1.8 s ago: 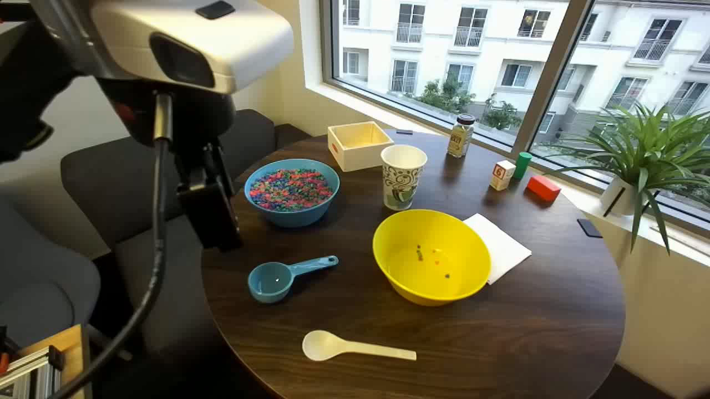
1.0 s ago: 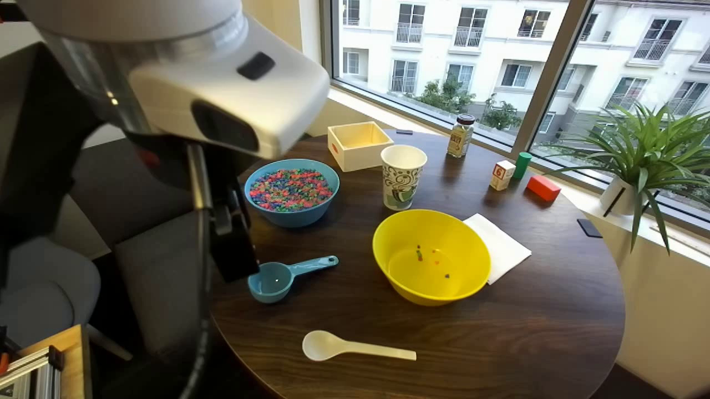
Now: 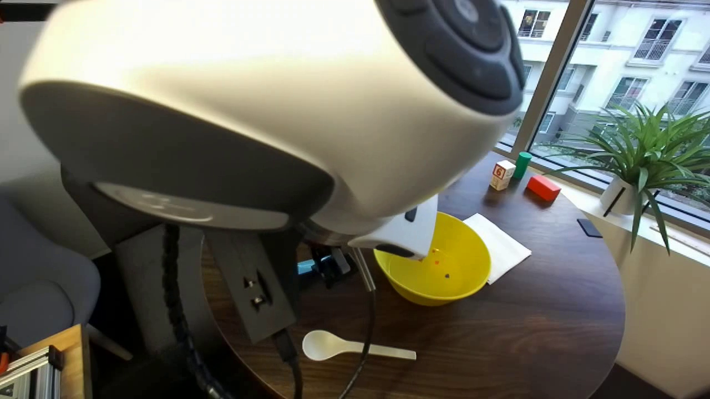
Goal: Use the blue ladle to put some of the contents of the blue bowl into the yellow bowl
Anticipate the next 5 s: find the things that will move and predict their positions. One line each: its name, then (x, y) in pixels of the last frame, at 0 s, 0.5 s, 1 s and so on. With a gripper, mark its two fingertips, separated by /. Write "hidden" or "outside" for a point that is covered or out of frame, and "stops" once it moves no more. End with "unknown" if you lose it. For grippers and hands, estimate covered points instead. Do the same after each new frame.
gripper: (317, 267)/(290, 211) (323, 271)/(302, 217) (321, 273)/(306, 220) (322, 276)/(310, 224) (319, 276)/(310, 231) (318, 264)/(315, 249) (320, 272)/(316, 252) (321, 273)/(309, 227) (312, 273)/(304, 242) (309, 269)/(305, 256) (310, 270)/(303, 244)

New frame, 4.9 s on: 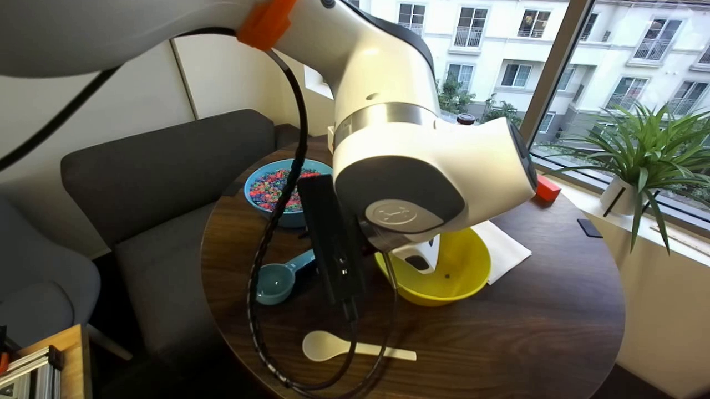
blue ladle: (287, 274) (285, 274) (282, 272) (276, 255) (284, 210) (283, 201) (305, 179) (308, 174) (305, 179) (310, 178) (308, 175)
gripper: (309, 271)/(302, 244) (309, 264)/(307, 259) (310, 265)/(308, 261) (306, 243)/(305, 239) (314, 195)/(311, 191) (312, 190)/(309, 187) (333, 160)/(330, 158) (330, 160)/(327, 158) stops

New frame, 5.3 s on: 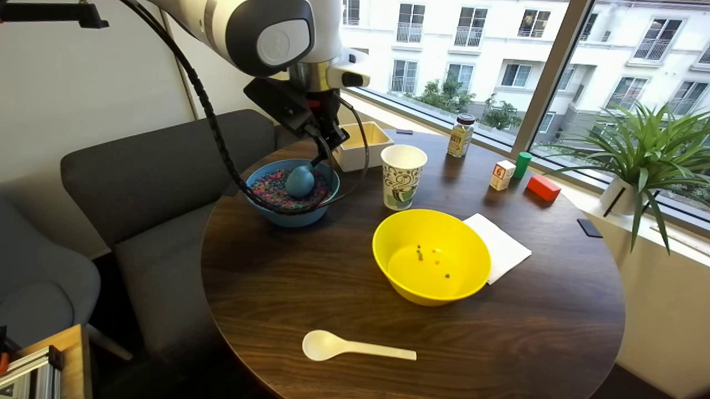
blue ladle: (307, 172) (304, 170) (302, 167) (300, 164) (299, 161) (293, 150) (298, 136) (313, 128) (323, 128) (343, 135) (375, 151)
gripper: (327, 159)/(325, 157) (326, 159)/(324, 157) (323, 152)/(321, 150) (323, 147)/(321, 144) (316, 144)/(313, 141) (308, 133)/(305, 130) (316, 116)/(313, 113) (337, 102)/(334, 99) (336, 104)/(333, 101) (368, 104)/(365, 101) (399, 125)/(395, 122)

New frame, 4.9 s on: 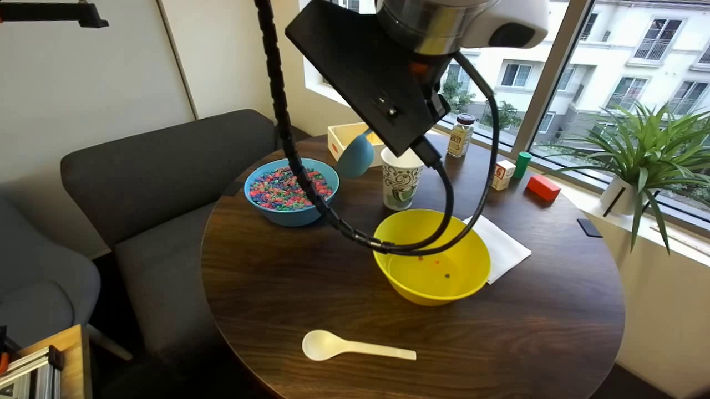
blue ladle: (367, 146) (396, 163) (420, 181) (446, 193) (455, 195) (454, 196) (453, 197) (452, 195) (452, 193) (437, 187) (392, 174)
portion of colorful beads: hidden hidden hidden hidden (434, 238) (427, 252) (421, 264) stops
gripper: (392, 120)/(388, 116) (420, 137)/(416, 134) (439, 157)/(435, 154) (468, 167)/(464, 164) (475, 166)/(471, 164) (469, 169)/(464, 168) (470, 169)/(465, 168) (469, 167)/(465, 166) (473, 158)/(469, 158) (463, 146)/(459, 145) (397, 131)/(394, 129)

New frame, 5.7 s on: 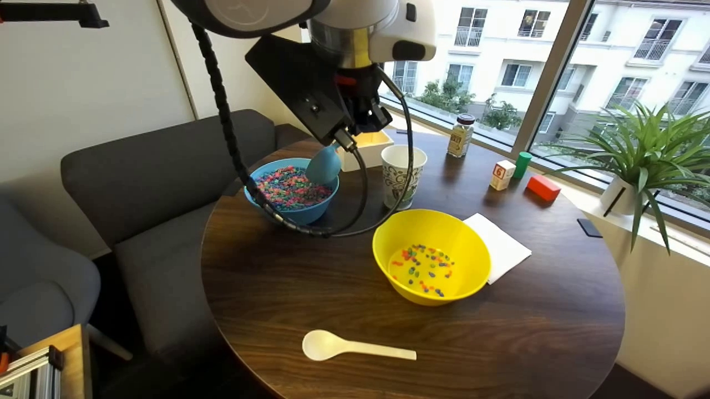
blue ladle: (333, 156) (319, 177) (304, 198) (293, 218) (296, 231) (299, 238) (302, 232) (303, 233) (305, 237) (307, 239) (308, 242)
gripper: (357, 135)/(355, 132) (333, 153)/(330, 149) (319, 170)/(316, 166) (314, 197)/(312, 193) (318, 218)/(315, 214) (324, 219)/(322, 215) (329, 215)/(328, 211) (331, 219)/(330, 215) (331, 223)/(330, 219) (331, 227)/(329, 223) (336, 242)/(327, 218)

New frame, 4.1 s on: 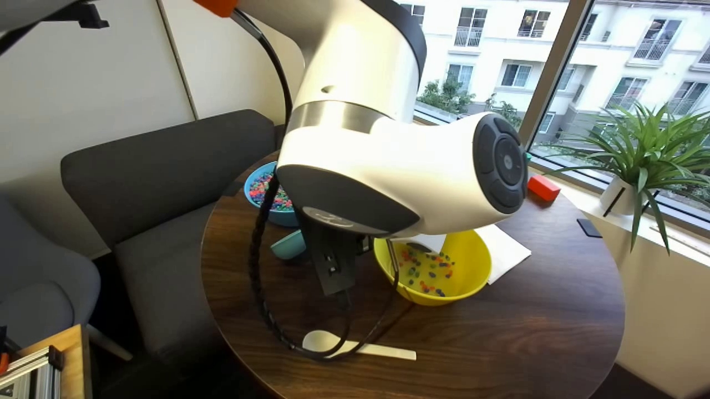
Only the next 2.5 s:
gripper: (331, 224)/(330, 220) (331, 229)/(329, 223) (338, 244)/(327, 217) (353, 245)/(331, 199) (351, 226)/(329, 179) (349, 204)/(328, 157)

